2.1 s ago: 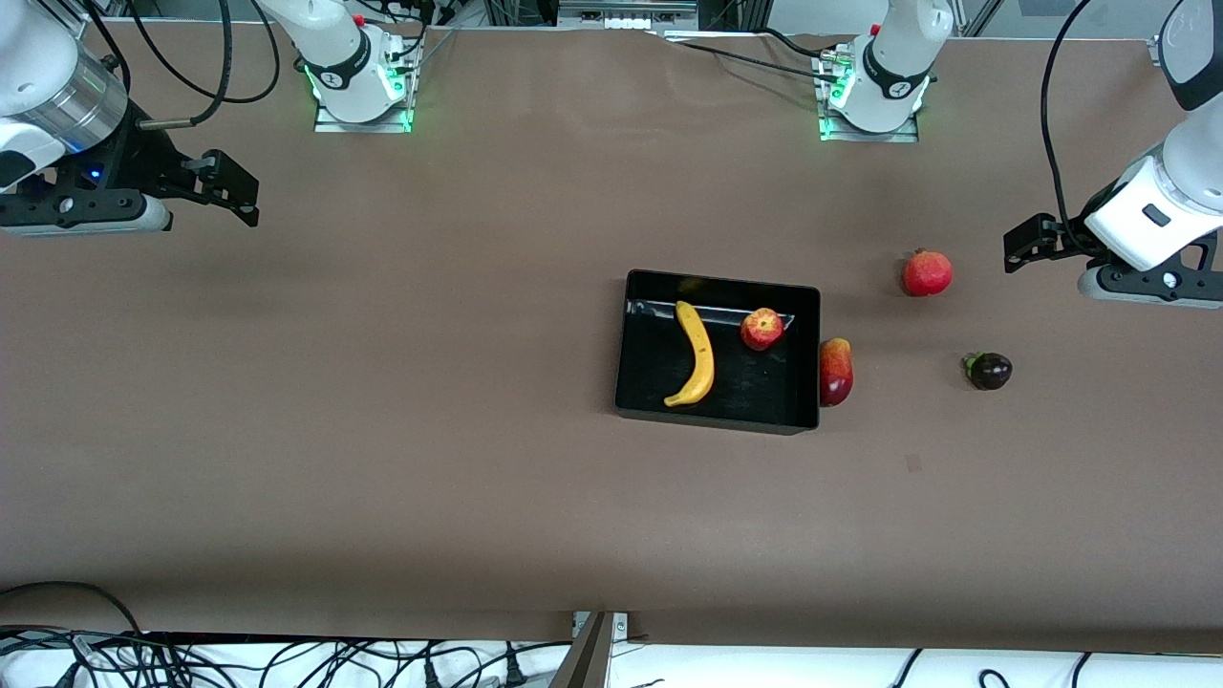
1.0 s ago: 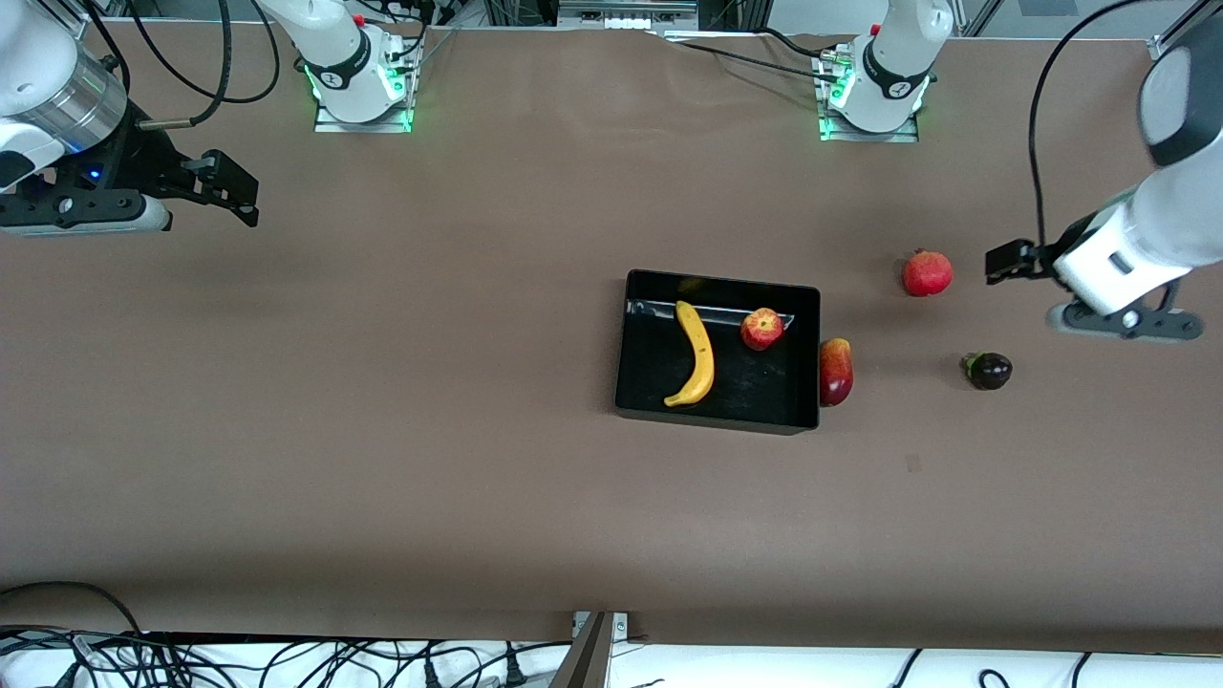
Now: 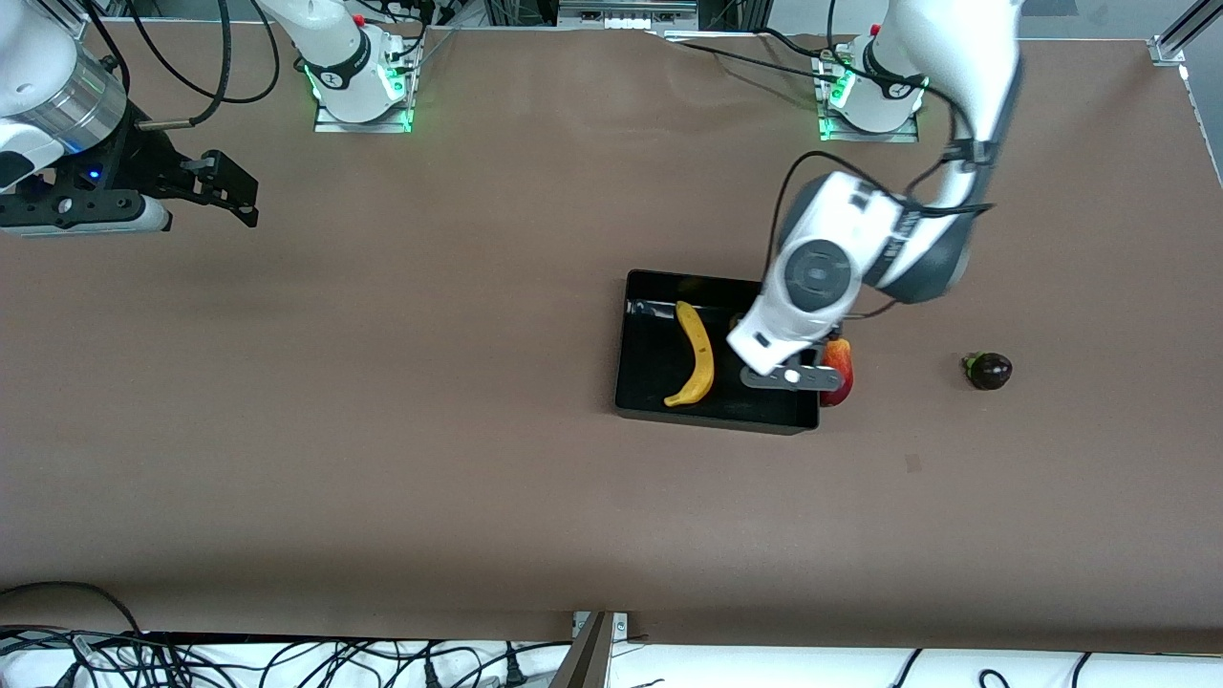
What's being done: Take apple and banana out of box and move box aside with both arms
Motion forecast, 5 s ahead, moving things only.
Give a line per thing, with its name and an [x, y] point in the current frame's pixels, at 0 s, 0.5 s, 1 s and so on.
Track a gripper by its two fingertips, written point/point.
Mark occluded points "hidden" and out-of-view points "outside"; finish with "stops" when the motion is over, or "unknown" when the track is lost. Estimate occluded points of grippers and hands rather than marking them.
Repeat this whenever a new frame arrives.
robot's left gripper: [749, 335]/[806, 336] [736, 331]/[787, 333] [743, 329]/[780, 330] [776, 324]/[819, 322] [880, 320]/[922, 326] [850, 293]/[887, 299] [850, 307]/[901, 315] [801, 328]/[861, 340] [683, 336]/[737, 345] [665, 337]/[712, 347] [679, 341]/[699, 344]

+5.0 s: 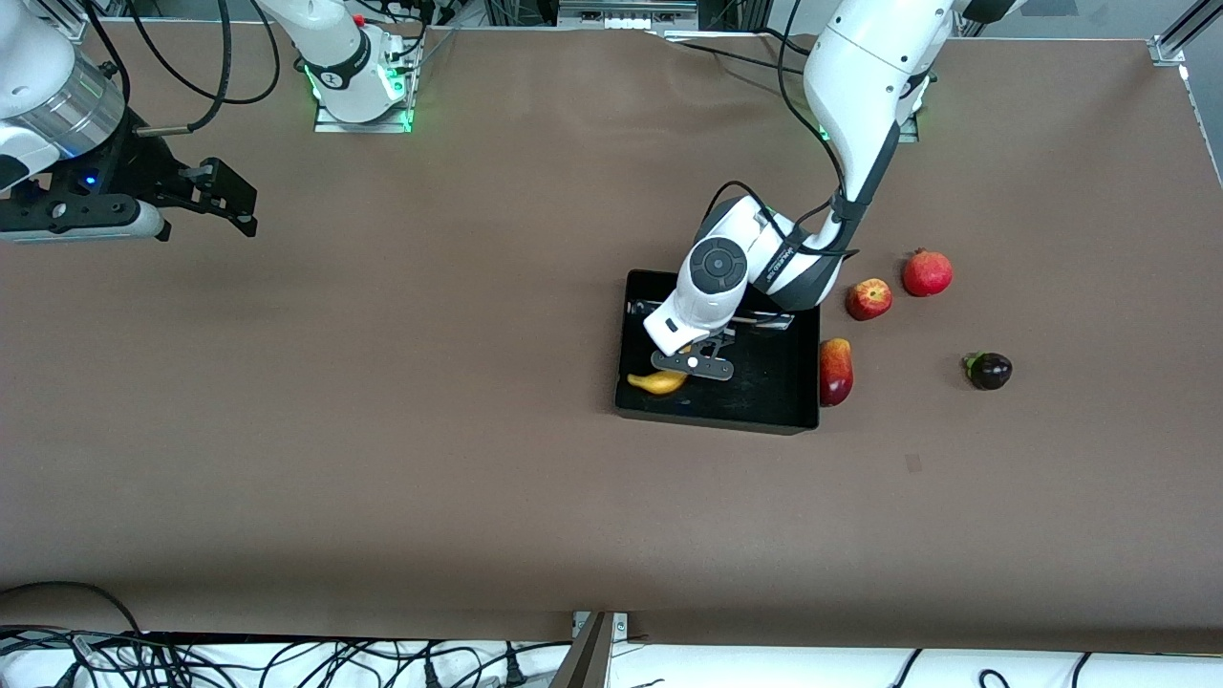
yellow banana: [678, 354] [771, 359] [864, 365] [904, 372] [915, 378] stops
black plastic box: [719, 352] [719, 352] [719, 352] [719, 352] [719, 352] [719, 352] [719, 352] [719, 352] [696, 362] [661, 378] [627, 394]
robot's left gripper: [679, 341]/[699, 344] [706, 325]/[726, 326] [842, 337]/[864, 336] [935, 364]/[955, 365] [913, 371]/[943, 375] [974, 359]/[1037, 365] [1029, 306]/[1103, 307] [1048, 280]/[1120, 276] [1045, 268]/[1118, 268] [1039, 263]/[1112, 261] [1025, 260]/[1098, 260]
robot's right gripper: [173, 235]/[251, 231] [172, 235]/[251, 231] [172, 235]/[250, 232] [174, 237]/[252, 233] [196, 256]/[272, 252] [274, 267]/[343, 257] [461, 297]/[520, 297] [587, 293]/[638, 301] [604, 303]/[639, 309] [615, 316]/[617, 316] [533, 342]/[535, 342]

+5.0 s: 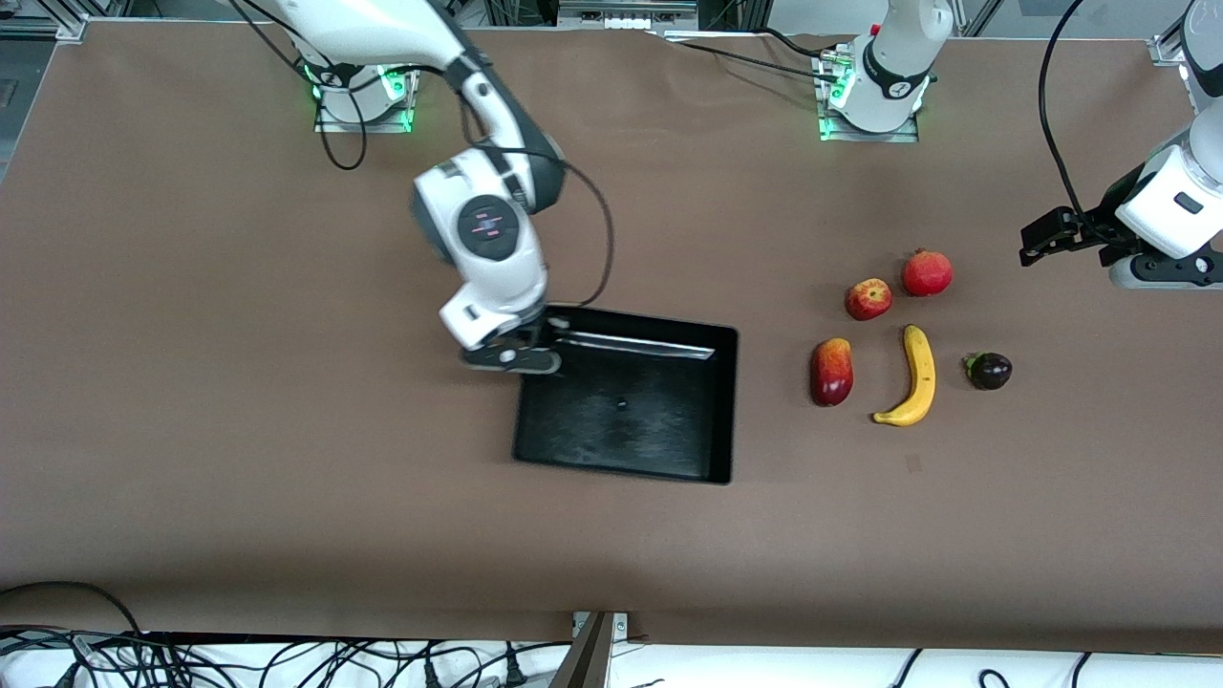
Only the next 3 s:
black plastic box: [627, 394] [546, 383] [464, 373] [414, 359] [385, 355] stops
robot's right gripper: [533, 342]/[535, 342] [413, 356]/[415, 356] [343, 347]/[345, 346] [323, 336]/[325, 336] [296, 324]/[297, 324] [277, 328]/[307, 325] [212, 309]/[272, 298]

